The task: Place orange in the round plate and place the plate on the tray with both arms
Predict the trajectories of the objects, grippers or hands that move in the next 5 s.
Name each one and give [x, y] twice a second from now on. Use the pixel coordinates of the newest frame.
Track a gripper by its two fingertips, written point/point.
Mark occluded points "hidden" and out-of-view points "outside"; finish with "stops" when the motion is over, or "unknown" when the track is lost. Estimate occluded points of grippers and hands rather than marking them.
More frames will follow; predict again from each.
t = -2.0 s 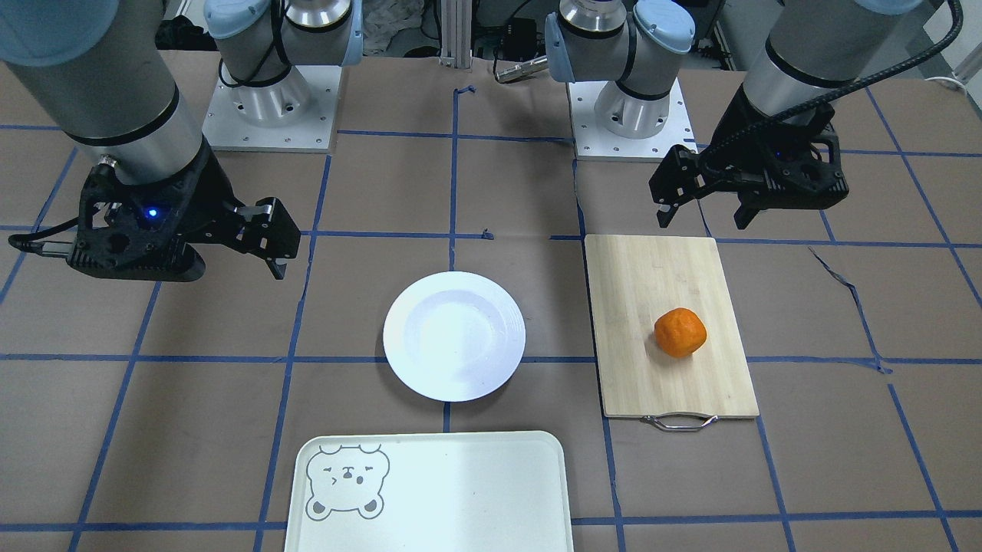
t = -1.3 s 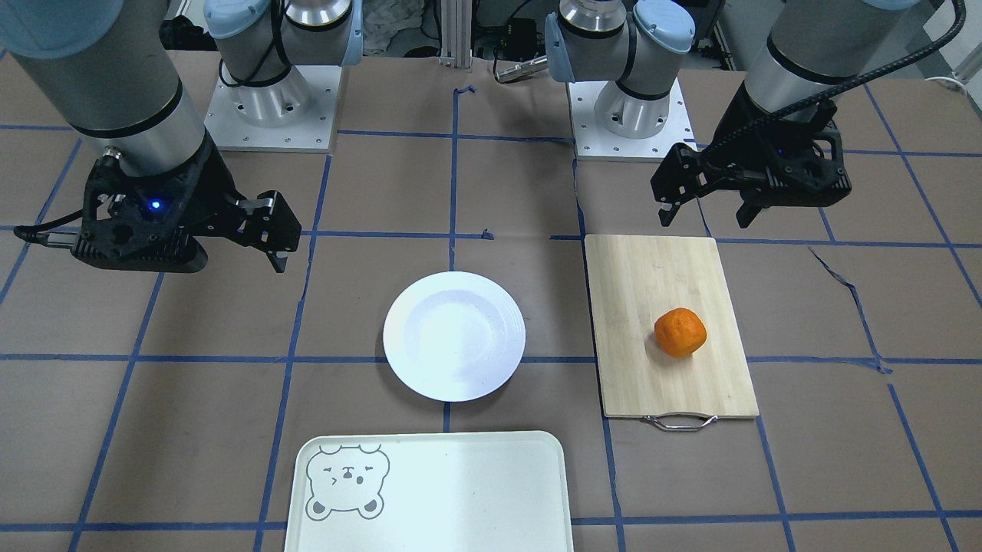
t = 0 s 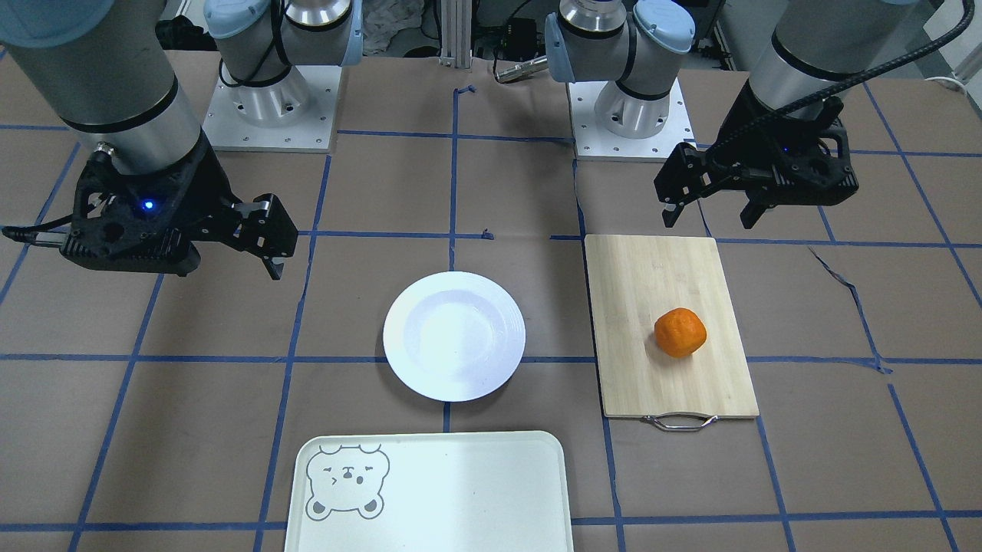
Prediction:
orange: [680, 333] [680, 333] [680, 333] [680, 333] [680, 333] [680, 333] [680, 333] [682, 337] [671, 343] [589, 358] [536, 346]
robot's left gripper: [740, 223]/[669, 222] [742, 223]/[671, 223] [747, 232]/[677, 234] [761, 265]/[697, 274] [747, 298]/[691, 317] [722, 320]/[673, 341] [705, 321]/[658, 341] [697, 321]/[654, 339] [696, 334]/[661, 352] [601, 348]/[565, 367] [506, 328]/[467, 343]

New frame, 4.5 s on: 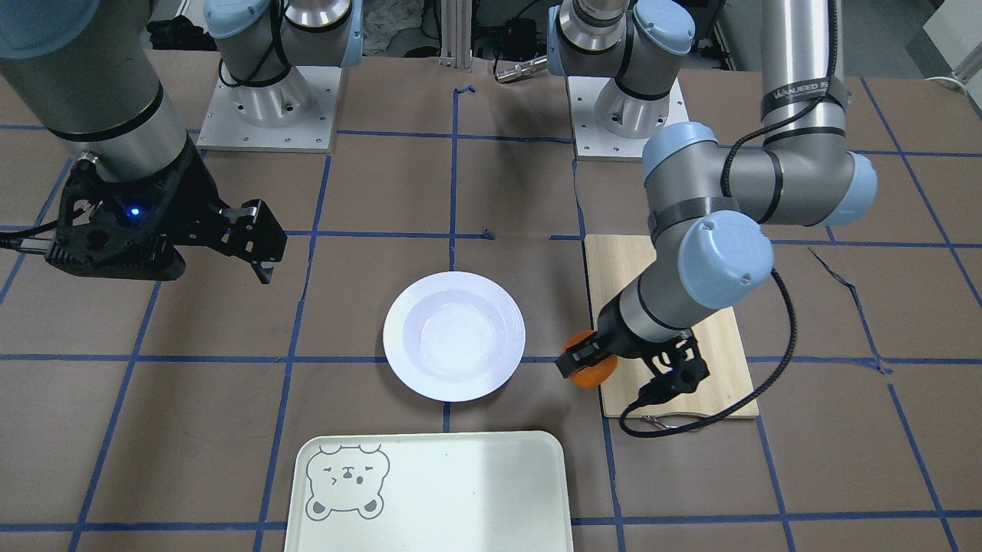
orange: [591, 359] [538, 346] [485, 333] [456, 323] [455, 314] [454, 313] [454, 313] [453, 313] [453, 313] [456, 331] [460, 353]
white round plate: [454, 336] [454, 336] [454, 336] [454, 336] [454, 336] [454, 336] [454, 336] [455, 336] [456, 336] [456, 356] [457, 380]
robot's left gripper: [605, 348]/[570, 368] [508, 328]/[469, 343] [489, 321]/[440, 340] [550, 337]/[491, 352] [697, 330]/[632, 347] [733, 288]/[669, 307] [749, 252]/[682, 273] [726, 236]/[660, 252] [720, 226]/[652, 237] stops
robot's right gripper: [269, 278]/[185, 275] [265, 278]/[182, 275] [265, 279]/[183, 275] [277, 285]/[200, 282] [348, 321]/[287, 323] [400, 335]/[350, 340] [424, 327]/[377, 333] [427, 332]/[384, 337] [424, 332]/[411, 334] [432, 333]/[427, 334] [424, 354]/[421, 355]

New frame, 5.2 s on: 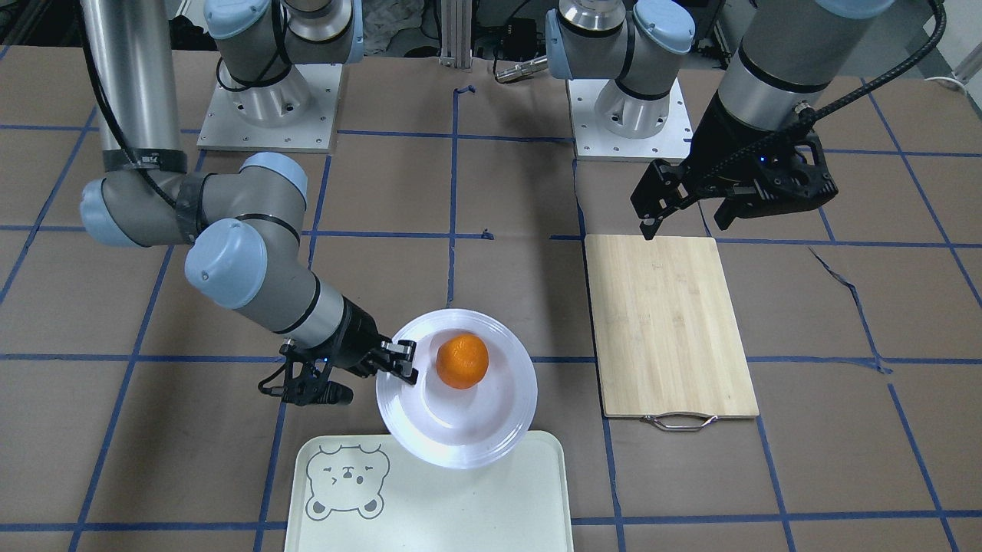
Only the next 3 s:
orange: [462, 360] [460, 439] [457, 494] [453, 502] stops
white round plate: [457, 388] [452, 457] [447, 506] [444, 511] stops
robot's left gripper: [716, 224]/[648, 234] [715, 225]/[648, 234] [715, 224]/[648, 234] [718, 222]/[651, 233] [732, 226]/[660, 231] stops
robot's right gripper: [419, 379]/[415, 379] [411, 487]/[408, 486] [400, 509]/[395, 508] [367, 514]/[318, 501] [284, 409]/[208, 405] [261, 250]/[178, 247] [261, 235]/[177, 234]

